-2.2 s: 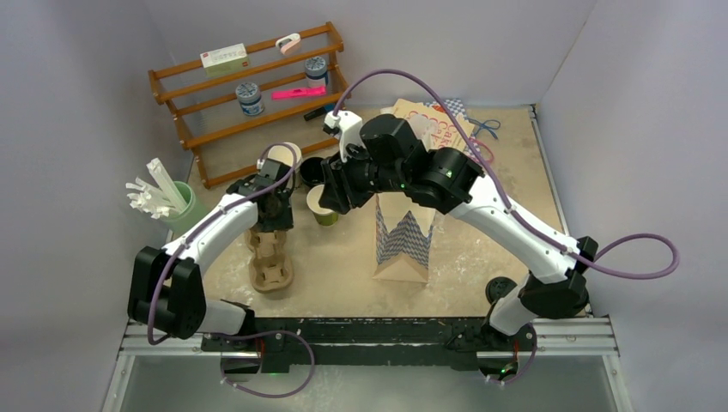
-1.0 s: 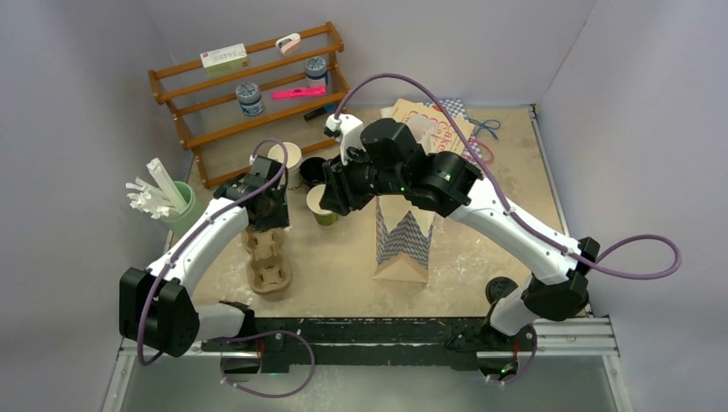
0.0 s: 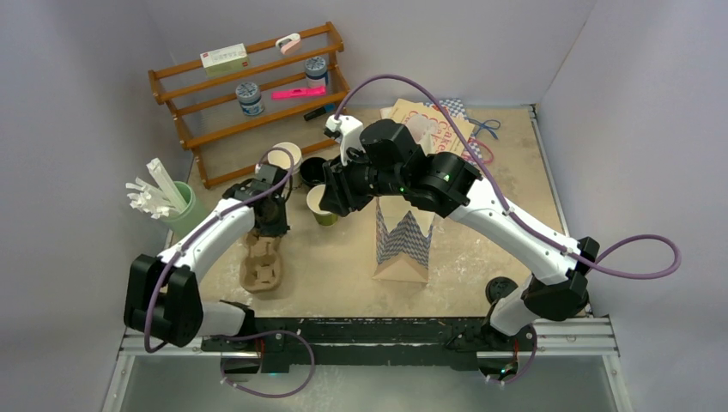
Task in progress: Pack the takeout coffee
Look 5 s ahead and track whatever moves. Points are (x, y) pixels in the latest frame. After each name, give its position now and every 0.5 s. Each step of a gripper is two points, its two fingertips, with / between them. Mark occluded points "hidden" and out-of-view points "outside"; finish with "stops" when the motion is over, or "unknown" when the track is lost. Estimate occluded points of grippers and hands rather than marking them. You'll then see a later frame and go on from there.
brown pulp cup carrier: (263, 255) (270, 252) (271, 253) (273, 253) (280, 248) (275, 249) (280, 251) (285, 252) (288, 255) (291, 258) (293, 258)
brown pulp cup carrier: (264, 258) (271, 255) (272, 257) (274, 256) (286, 252) (286, 252) (292, 255) (298, 257) (301, 258) stops
robot's right gripper: (320, 204)/(331, 196) (302, 219)/(311, 213) (291, 219)/(301, 217) (289, 217)/(297, 216) (288, 218)/(294, 217) (290, 222)/(290, 222) (299, 226)/(299, 226) (305, 226)/(317, 223) (302, 228)/(315, 224) (301, 236)/(318, 231) (304, 244)/(319, 240)

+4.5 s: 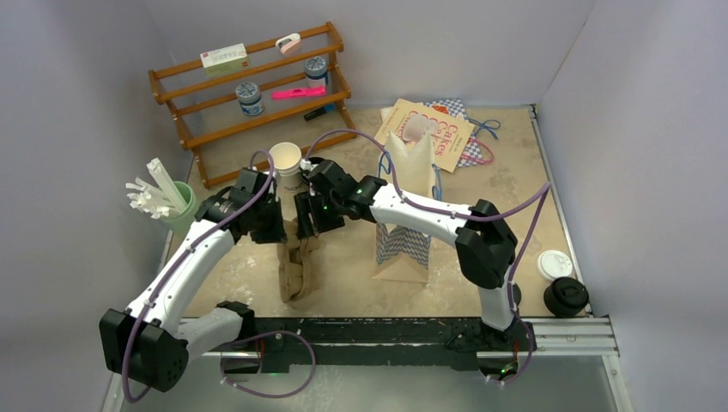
robot's left gripper: (284, 239)/(286, 239) (289, 237)/(292, 237) (293, 242)/(298, 241) (287, 240)/(300, 238) (292, 234)/(304, 231) (292, 232)/(304, 230) (297, 229)/(307, 227) (300, 226)/(303, 225) (294, 232)/(297, 232) stops
robot's right gripper: (300, 236)/(318, 230) (305, 244)/(319, 240) (320, 239)/(331, 237) (313, 242)/(323, 239) (310, 239)/(318, 237) (308, 233)/(315, 232) (310, 232)/(317, 232) (309, 224)/(315, 224) (307, 223)/(313, 223) (301, 223)/(308, 223) (304, 229)/(307, 229)

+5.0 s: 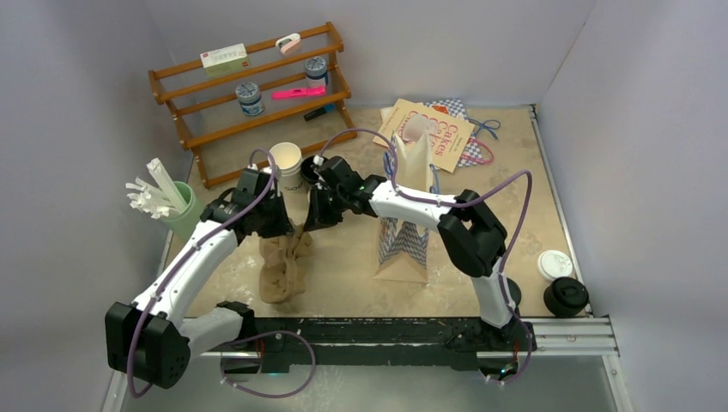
brown pulp cup carrier: (279, 261) (274, 257) (270, 253) stops
brown pulp cup carrier: (293, 259) (288, 256) (283, 253) stops
robot's left gripper: (289, 231)/(292, 230) (281, 218)/(284, 218) (280, 220)/(283, 219) (281, 221)/(284, 220) (281, 221)/(283, 220) (280, 216)/(283, 215) stops
robot's right gripper: (306, 229)/(308, 229) (311, 233)/(311, 233) (300, 227)/(315, 227) (297, 226)/(314, 227) (291, 217)/(309, 218) (290, 233)/(305, 232) (292, 236)/(302, 235) (300, 241)/(308, 240) (301, 240)/(315, 237) (296, 242)/(306, 240) (295, 249)/(304, 246)

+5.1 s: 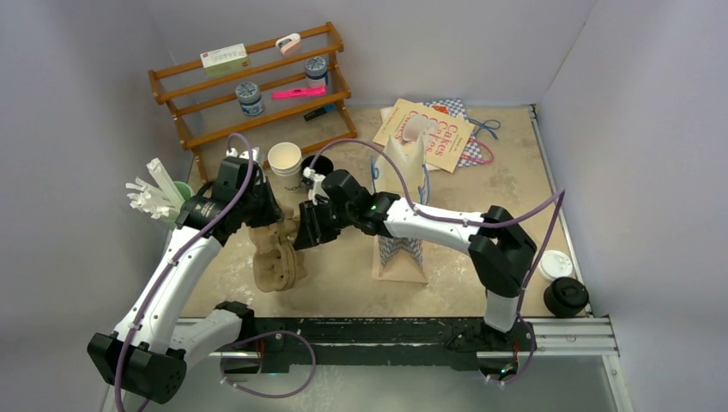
brown pulp cup carrier: (271, 249) (262, 253) (253, 257) (255, 261) (269, 256) stops
brown pulp cup carrier: (287, 248) (298, 257) (309, 266) (316, 270) (319, 269) (324, 268) (335, 261) (346, 254) (354, 252) (357, 260) (357, 262)
robot's left gripper: (279, 215)/(282, 214) (281, 215)/(284, 214) (264, 212)/(267, 211) (266, 229)/(274, 228) (248, 220)/(275, 216) (218, 231)/(247, 223) (218, 233)/(246, 225) (235, 227)/(261, 220) (273, 186)/(293, 180) (320, 241)/(337, 240) (332, 257)/(347, 255)
robot's right gripper: (295, 247)/(303, 244) (294, 246)/(303, 242) (304, 252)/(316, 240) (306, 288)/(310, 259) (315, 286)/(314, 259) (320, 286)/(318, 265) (314, 268)/(313, 256) (321, 232)/(322, 216) (383, 176)/(392, 161) (364, 237)/(371, 214) (359, 243)/(366, 219)

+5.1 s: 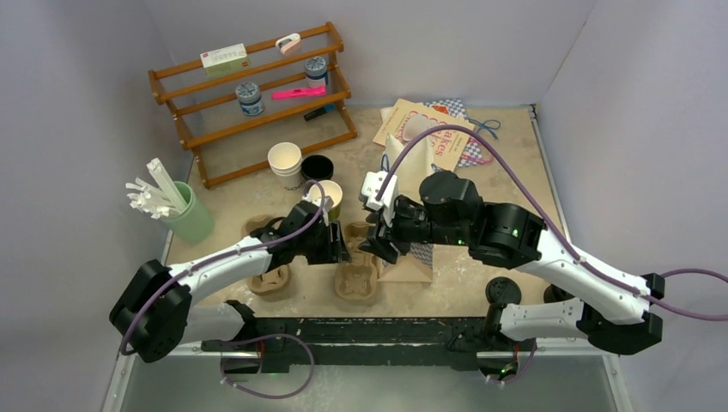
brown pulp cup carrier: (357, 262) (353, 253) (336, 231) (335, 226) (338, 227) (341, 228) (367, 210) (399, 188) (419, 176) (411, 184) (393, 201)
blue checkered paper bag: (407, 214) (407, 214) (407, 214) (407, 214) (407, 214) (407, 214) (407, 214) (407, 214) (407, 214) (405, 214) (389, 228)
robot's left gripper: (336, 260)/(350, 259) (340, 260)/(341, 260) (325, 234)/(327, 234) (323, 224)/(325, 225) (328, 223)/(330, 224) (318, 220)/(328, 229) (308, 187)/(328, 197) (355, 173)/(380, 179) (378, 176)/(402, 184) (372, 191)/(381, 193) (359, 194)/(360, 194)
robot's right gripper: (358, 244)/(365, 220) (352, 244)/(359, 220) (341, 246)/(345, 216) (337, 239)/(339, 204) (341, 232)/(342, 208) (340, 220)/(341, 207) (371, 196)/(375, 183) (414, 171)/(420, 159) (422, 172)/(429, 161) (415, 176)/(421, 167) (388, 184)/(393, 174)

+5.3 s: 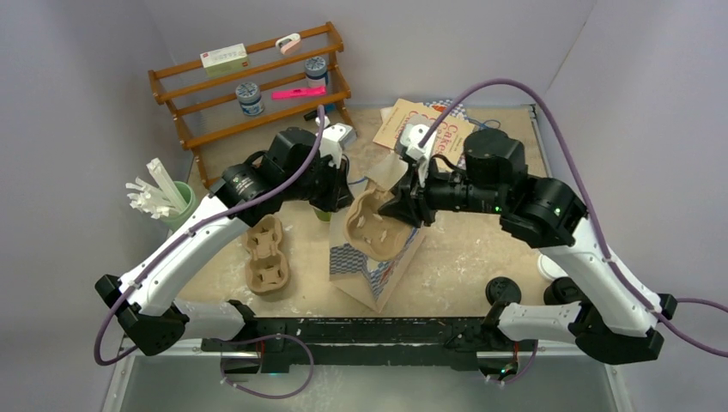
brown pulp cup carrier: (382, 212) (377, 228) (377, 239) (376, 250) (373, 249) (366, 248) (369, 249) (372, 250) (372, 239) (381, 227) (390, 223)
blue checkered paper bag: (379, 237) (374, 242) (368, 243) (364, 244) (383, 238) (386, 240) (388, 240) (390, 239) (386, 235) (395, 231) (407, 231)
robot's left gripper: (353, 200)/(354, 200) (346, 210)/(348, 211) (344, 212)/(345, 212) (342, 210)/(343, 211) (352, 200)/(354, 201) (360, 206)/(361, 207) (366, 206)/(367, 207) (364, 197)/(365, 198) (365, 197)/(367, 197) (367, 206)/(368, 207) (380, 199)/(381, 199)
robot's right gripper: (379, 207)/(382, 197) (374, 210)/(378, 204) (381, 209)/(386, 203) (375, 247)/(381, 238) (376, 241)/(385, 230) (369, 249)/(387, 232) (376, 236)/(398, 219) (389, 260)/(389, 260) (378, 255)/(378, 255) (383, 232)/(383, 232) (407, 220)/(407, 220)

